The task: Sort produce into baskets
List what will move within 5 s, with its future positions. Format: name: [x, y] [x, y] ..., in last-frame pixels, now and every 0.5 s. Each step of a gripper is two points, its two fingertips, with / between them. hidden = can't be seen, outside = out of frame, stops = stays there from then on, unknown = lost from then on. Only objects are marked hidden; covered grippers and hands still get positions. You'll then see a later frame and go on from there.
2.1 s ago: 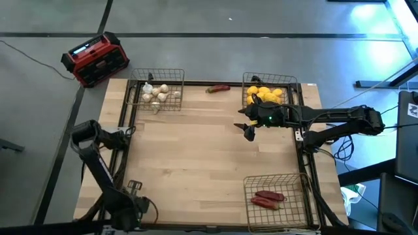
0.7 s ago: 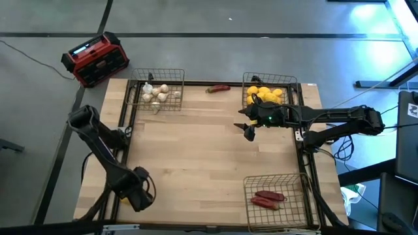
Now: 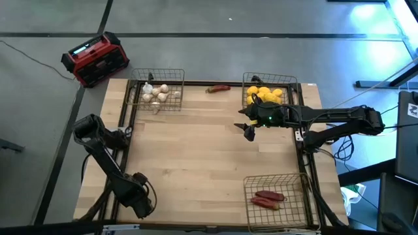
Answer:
robot's left gripper: [123, 193]/[131, 200] [119, 193]/[126, 199] [129, 183]/[132, 192] [140, 178]/[142, 187] [141, 172]/[145, 180] [140, 168]/[147, 177] [144, 171]/[152, 181] [143, 174]/[155, 180] [149, 176]/[155, 188] [152, 174]/[151, 188] [152, 174]/[154, 184]

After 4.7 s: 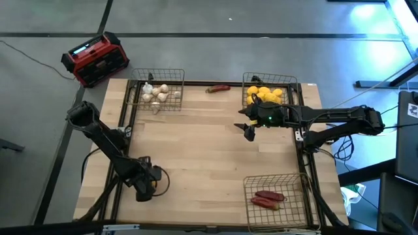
yellow-orange lemon: [151, 181] [159, 173] [180, 158] [192, 137] [202, 136] [204, 137] [206, 134] [220, 119] [246, 98] [255, 97] [265, 96]
robot's left gripper: [151, 174]/[151, 187] [160, 170]/[163, 179] [182, 155]/[185, 163] [193, 134]/[197, 143] [204, 132]/[207, 140] [206, 132]/[209, 140] [203, 129]/[207, 141] [188, 128]/[194, 140] [191, 133]/[197, 145] stops
robot's right gripper: [235, 124]/[239, 112] [234, 125]/[238, 114] [220, 135]/[222, 124] [205, 145]/[204, 134] [200, 146]/[199, 134] [200, 143]/[199, 134] [200, 143]/[199, 134] [212, 128]/[213, 119] [242, 99]/[247, 93] [263, 96]/[270, 91] [263, 100]/[269, 96]

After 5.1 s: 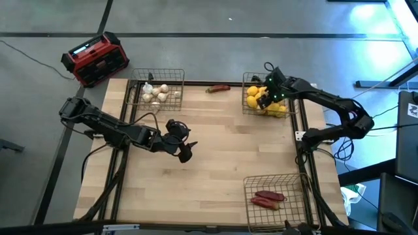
robot's left gripper: [191, 131]/[197, 142] [191, 131]/[197, 142] [191, 131]/[197, 142] [191, 131]/[197, 143] [197, 120]/[203, 132] [210, 107]/[214, 118] [211, 87]/[215, 97] [211, 83]/[215, 92] [211, 85]/[213, 92] [211, 88]/[212, 94] [214, 87]/[214, 91]
robot's right gripper: [262, 101]/[269, 97] [262, 103]/[269, 99] [264, 102]/[273, 97] [262, 97]/[271, 92] [243, 98]/[250, 90] [236, 108]/[242, 99] [240, 114]/[246, 104] stops

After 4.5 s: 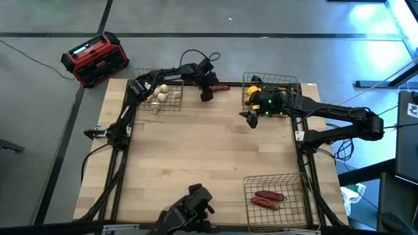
red chili pepper: [218, 88] [223, 92] [229, 96] [234, 101] [231, 120] [229, 137] [229, 138] [240, 151] [259, 174] [268, 189] [269, 190]
robot's left gripper: [211, 88]/[212, 94] [214, 87]/[214, 91] [216, 82]/[217, 86] [223, 99]/[223, 104] [223, 118]/[224, 123] [222, 136]/[222, 141] [222, 138]/[222, 144] [222, 138]/[220, 150] [219, 141]/[217, 153] stops
robot's right gripper: [240, 113]/[245, 104] [240, 113]/[245, 104] [238, 117]/[243, 108] [233, 129]/[236, 118] [238, 141]/[241, 128] [229, 145]/[230, 130] [224, 143]/[224, 135] [229, 149]/[229, 145] [258, 182]/[258, 178] [276, 196]/[276, 193] [276, 192]/[277, 188]

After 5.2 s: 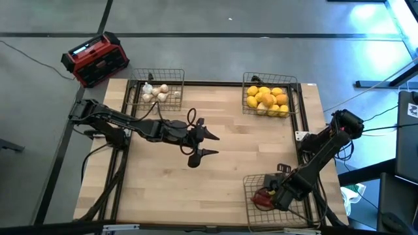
robot's left gripper: [219, 140]/[218, 152] [218, 140]/[217, 152] [197, 126]/[196, 134] [184, 123]/[184, 123] [178, 118]/[178, 118] [175, 120]/[175, 121] [167, 125]/[167, 126] stops
robot's right gripper: [275, 192]/[276, 186] [276, 197]/[277, 187] [260, 168]/[260, 164] [260, 139]/[260, 139] [266, 135]/[266, 135] [265, 137]/[265, 137] [263, 133]/[263, 133] [262, 134]/[262, 133] stops

